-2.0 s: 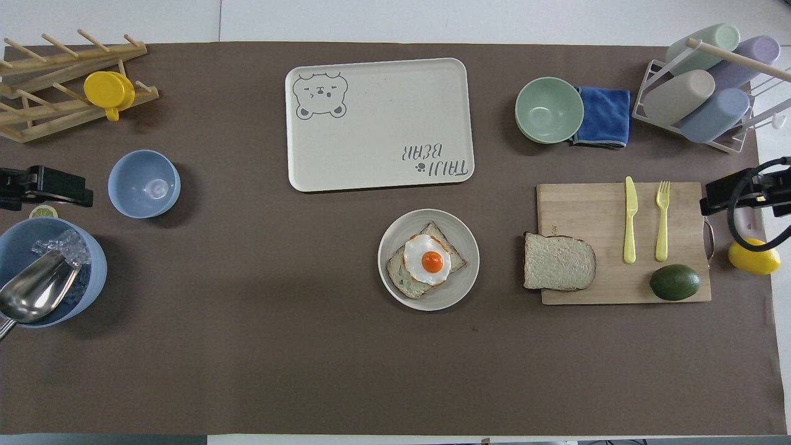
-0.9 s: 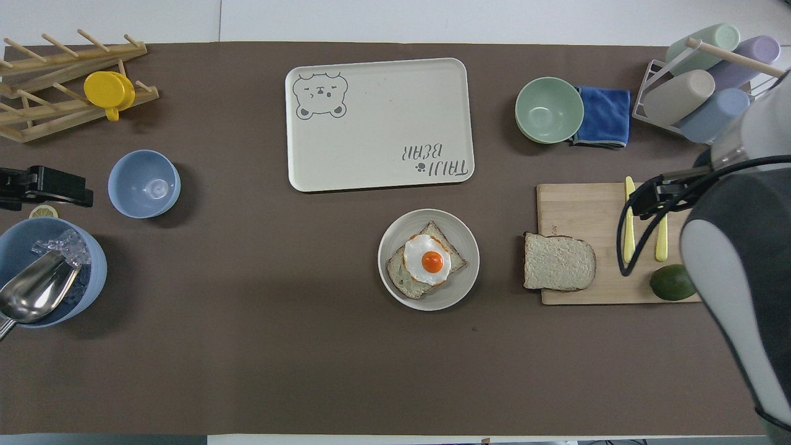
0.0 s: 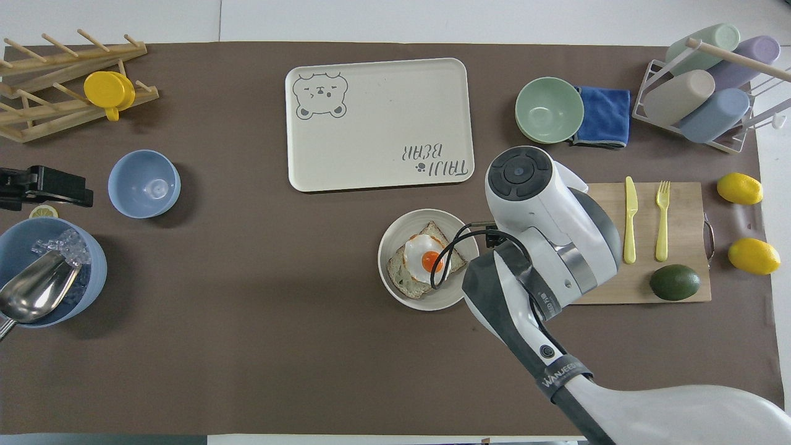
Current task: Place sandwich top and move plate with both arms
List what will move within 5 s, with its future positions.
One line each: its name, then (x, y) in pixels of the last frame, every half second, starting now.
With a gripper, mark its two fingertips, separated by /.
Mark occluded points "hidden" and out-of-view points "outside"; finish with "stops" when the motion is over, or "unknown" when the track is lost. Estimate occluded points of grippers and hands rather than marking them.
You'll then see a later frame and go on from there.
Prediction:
robot's left gripper: (83, 197)/(16, 201) (83, 197)/(16, 201) (83, 197)/(16, 201) (83, 197)/(16, 201) (83, 197)/(16, 201) (83, 197)/(16, 201) (72, 197)/(5, 203) (71, 197)/(3, 203) (63, 197)/outside stops
robot's right gripper: (556, 247)/(508, 247) (556, 259)/(510, 260) (562, 262)/(516, 263) (557, 263)/(525, 264) (550, 262)/(544, 262) (513, 256)/(508, 257) (458, 257)/(454, 257) (443, 260)/(438, 260) (433, 264)/(429, 263) (427, 266)/(423, 265) (430, 258)/(405, 257)

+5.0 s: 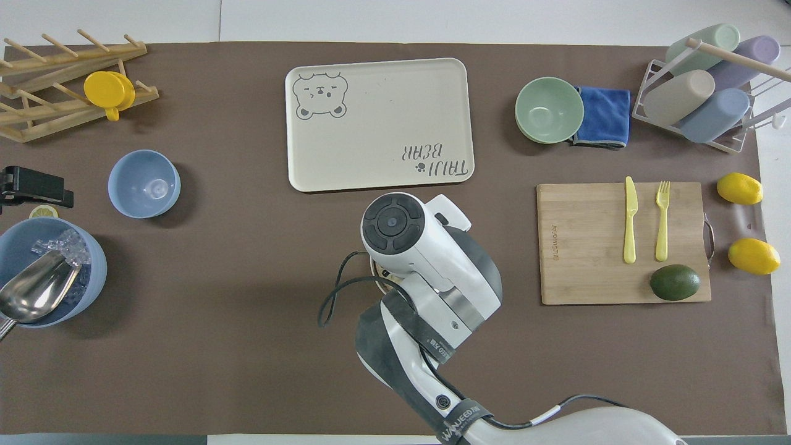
robot's left gripper: (63, 198)/outside (66, 202)/outside (98, 204)/(38, 211) (201, 207)/(151, 213) (307, 228)/(262, 232) (355, 246)/(313, 249) (367, 251)/(333, 254) (376, 253)/(351, 255) (377, 253)/(356, 256) stops
robot's right gripper: (430, 258)/(404, 256) (424, 247)/(381, 239) (502, 220)/(449, 217) (632, 217)/(572, 216) (704, 229)/(641, 227) (702, 227)/(639, 226) (752, 217)/(688, 215) (760, 212)/(694, 210) (760, 212)/(694, 210) (752, 210)/(687, 212) (749, 208)/(684, 214)

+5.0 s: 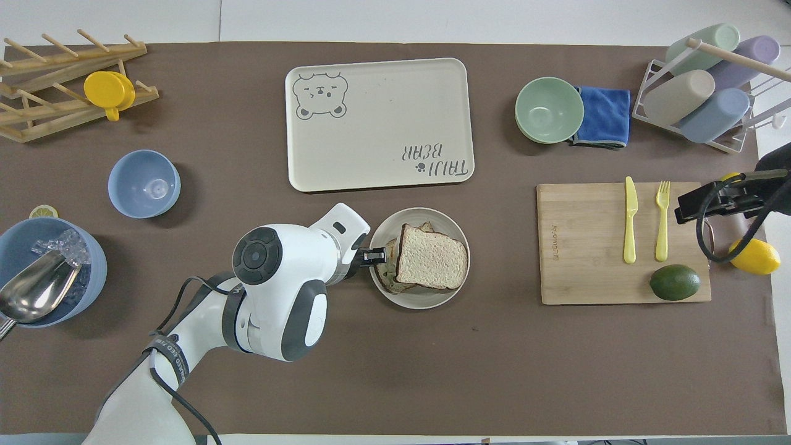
plain bread slice: (431, 258) (431, 258) (431, 253) (408, 188) (391, 138) (392, 116) (396, 118) stops
round white plate: (419, 257) (419, 257) (419, 254) (394, 196) (379, 148) (380, 125) (384, 126) stops
bread slice with fried egg: (413, 258) (413, 258) (413, 255) (387, 198) (372, 150) (373, 127) (378, 127) (381, 130) stops
robot's left gripper: (381, 254)/(361, 256) (376, 254)/(372, 254) (374, 251)/(371, 251) (337, 189)/(334, 190) (323, 139)/(321, 140) (327, 125)/(325, 126) (339, 130)/(337, 131) (347, 129)/(329, 137) (332, 123)/(298, 138) (226, 113)/(184, 129) (128, 137)/(71, 152)

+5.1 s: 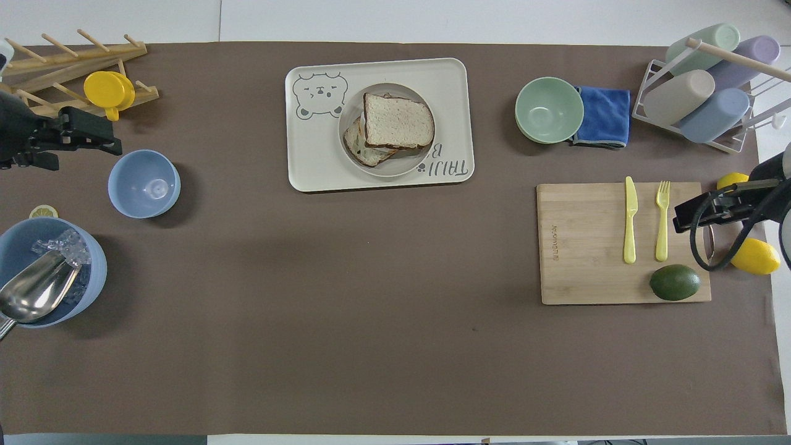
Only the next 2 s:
robot's left gripper: (111, 147)/(51, 162) (68, 201)/outside (99, 205)/(33, 210) (84, 199)/(13, 202) (88, 191)/(19, 195)

